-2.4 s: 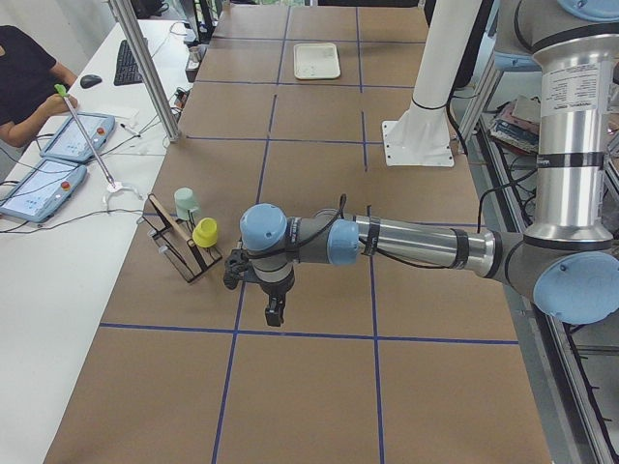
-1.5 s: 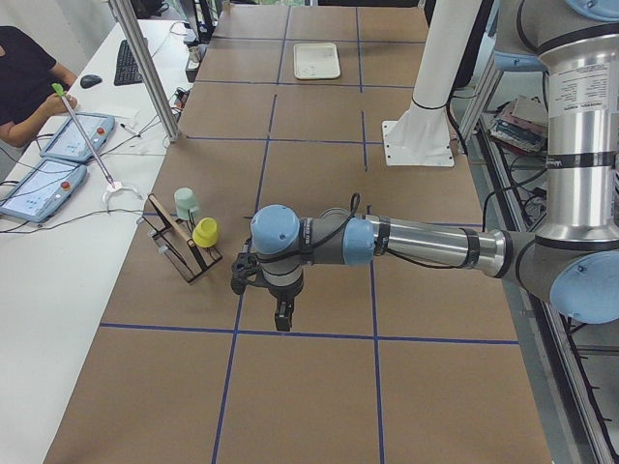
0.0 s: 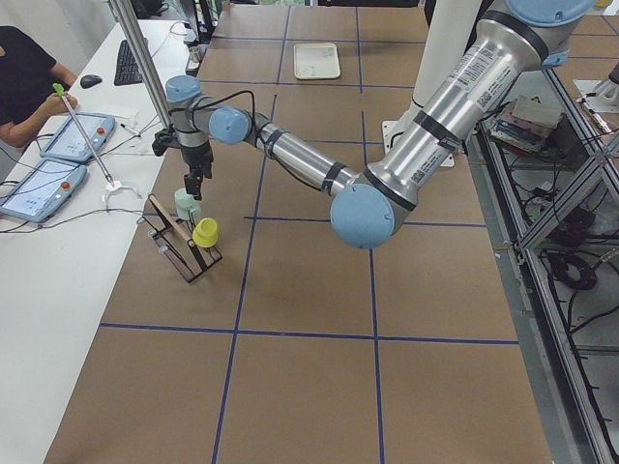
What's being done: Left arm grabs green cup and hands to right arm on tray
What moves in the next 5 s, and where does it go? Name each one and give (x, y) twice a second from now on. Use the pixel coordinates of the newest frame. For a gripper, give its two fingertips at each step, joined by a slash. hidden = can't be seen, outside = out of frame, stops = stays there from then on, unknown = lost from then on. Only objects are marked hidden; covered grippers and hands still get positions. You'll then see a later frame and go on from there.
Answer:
pale green cup: (187, 203) (187, 203) (187, 203) (187, 203) (193, 195) (210, 171) (228, 148) (268, 113) (300, 86) (310, 76) (321, 66)
robot's left gripper: (200, 200)/(209, 180) (174, 199)/(184, 181) (177, 206)/(187, 188) (181, 209)/(190, 190) (181, 204)/(187, 190) (182, 174)/(189, 160) (218, 150)/(222, 136) (277, 115)/(276, 100) (304, 88)/(302, 70) (308, 77)/(303, 60) (323, 72)/(316, 57)
robot's right gripper: (327, 10)/(326, 4) (329, 11)/(327, 5) (329, 11)/(328, 6) (329, 12)/(328, 6) (329, 12)/(328, 6) (329, 12)/(327, 7) (325, 17)/(322, 12) (316, 33)/(315, 30) (314, 41)/(316, 45) (315, 28)/(319, 40) (321, 17)/(325, 36)

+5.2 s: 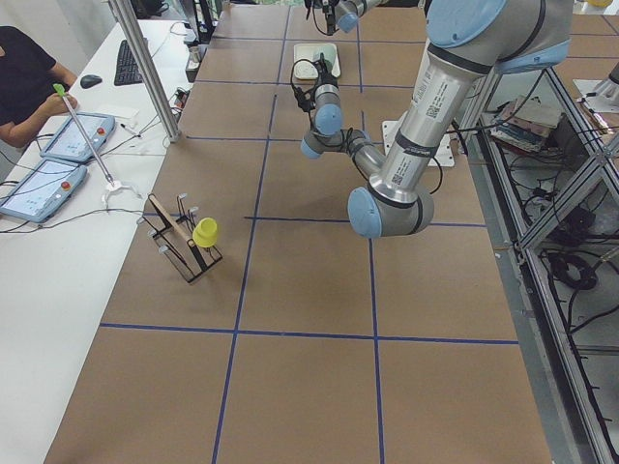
pale green cup: (325, 62) (329, 56) (333, 51) (335, 49) (336, 48) (335, 49) (330, 50) (322, 50) (307, 46) (292, 43) (304, 40)
robot's left gripper: (328, 70)/(321, 55) (333, 66)/(325, 51) (337, 64)/(329, 51) (340, 62)/(331, 48) (339, 61)/(331, 47) (337, 65)/(327, 47) (334, 67)/(322, 48) (323, 79)/(312, 59) (301, 102)/(291, 80) (285, 133)/(277, 110) (274, 149)/(269, 126)
robot's right gripper: (325, 16)/(328, 37) (325, 25)/(328, 47) (327, 25)/(329, 48) (328, 27)/(331, 50) (330, 39)/(331, 46) (331, 43)/(331, 44) (331, 43)/(331, 44) (318, 44)/(318, 45) (295, 43)/(295, 43) (290, 43)/(290, 43) (302, 43)/(302, 42)

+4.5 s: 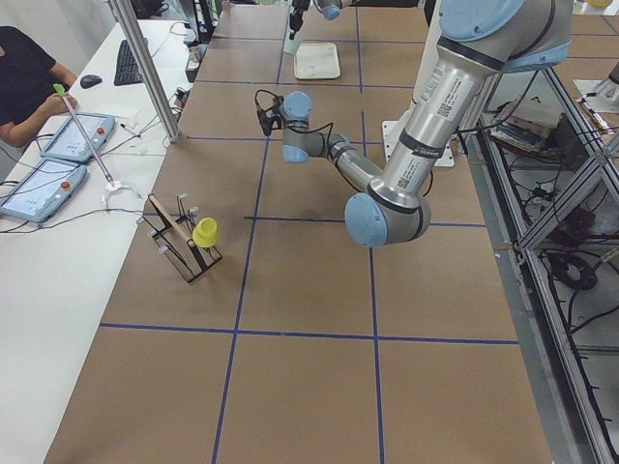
pale green cup: (292, 43) (304, 40) (309, 44) (313, 50) stops
robot's left gripper: (285, 133)/(277, 110) (274, 149)/(269, 126) (272, 154)/(268, 132) (273, 154)/(269, 131) (273, 152)/(269, 130) (273, 152)/(269, 130) (266, 190)/(267, 167) (249, 256)/(261, 230) (265, 304)/(278, 273) (300, 338)/(308, 303) (299, 334)/(306, 299)
robot's right gripper: (290, 43)/(290, 43) (303, 43)/(303, 42) (314, 46)/(314, 46) (316, 53)/(316, 52) (315, 56)/(315, 56) (315, 57)/(314, 52) (314, 31)/(313, 23) (322, 12)/(320, 5) (326, 12)/(324, 5) stops

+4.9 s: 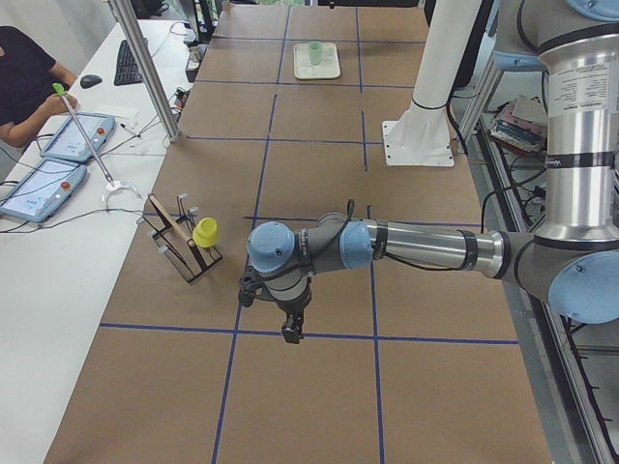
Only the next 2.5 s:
robot's left gripper: (300, 336)/(307, 301) (302, 331)/(305, 295) (293, 331)/(298, 296) (291, 323)/(295, 288) (302, 318)/(304, 283) (298, 318)/(303, 284)

